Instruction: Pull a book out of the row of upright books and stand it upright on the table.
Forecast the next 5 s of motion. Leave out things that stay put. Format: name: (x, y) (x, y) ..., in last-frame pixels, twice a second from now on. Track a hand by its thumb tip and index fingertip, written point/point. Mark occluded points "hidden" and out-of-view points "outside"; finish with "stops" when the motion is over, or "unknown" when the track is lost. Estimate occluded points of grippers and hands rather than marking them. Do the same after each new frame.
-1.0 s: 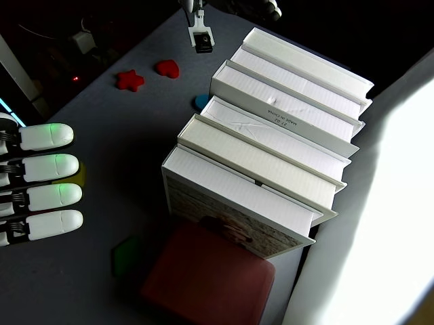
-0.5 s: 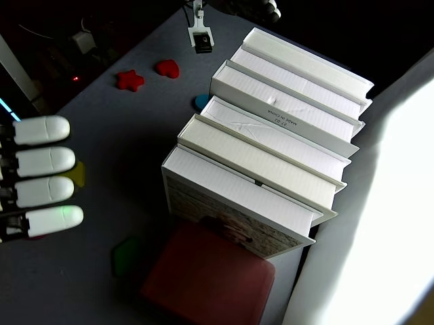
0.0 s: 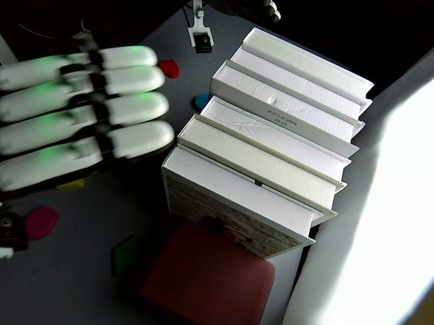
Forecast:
white book with dark portrait cover: (256, 175) (256, 175) (249, 172) (233, 159) (233, 159) (229, 156) (212, 142) (199, 133) (188, 126) (182, 123) (182, 123)
left robot hand: (75, 156)/(174, 133) (140, 144)/(247, 122) (144, 132)/(248, 109) (66, 89)/(171, 57) (49, 70)/(153, 42) (84, 111)/(186, 82) (80, 107)/(178, 78) (76, 100)/(165, 60) (72, 91)/(148, 33) (86, 95)/(159, 6) (102, 121)/(186, 17)

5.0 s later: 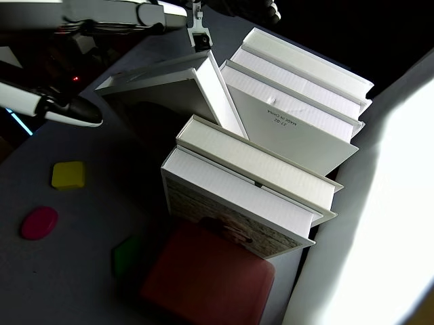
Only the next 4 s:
white book with dark portrait cover: (182, 123) (172, 131) (119, 106) (87, 90) (114, 86) (157, 87) (166, 87) stops
white book with brown picture cover: (231, 212) (212, 239) stops
cream book: (245, 190) (229, 212) (232, 211) stops
left robot hand: (102, 121)/(186, 17) (114, 128)/(165, 66) (63, 88)/(106, 34) (45, 71)/(69, 35) (77, 73)/(118, 36) (108, 80)/(186, 41) (85, 121)/(172, 94) (50, 169)/(137, 159) (14, 217)/(103, 225)
right robot hand: (233, 13)/(275, 22) (232, 15)/(274, 25) (233, 15)/(275, 25) (233, 15)/(268, 32) (232, 17)/(267, 34) (230, 19)/(265, 33) (230, 17)/(267, 29) (230, 15)/(270, 24) (230, 13)/(273, 19)

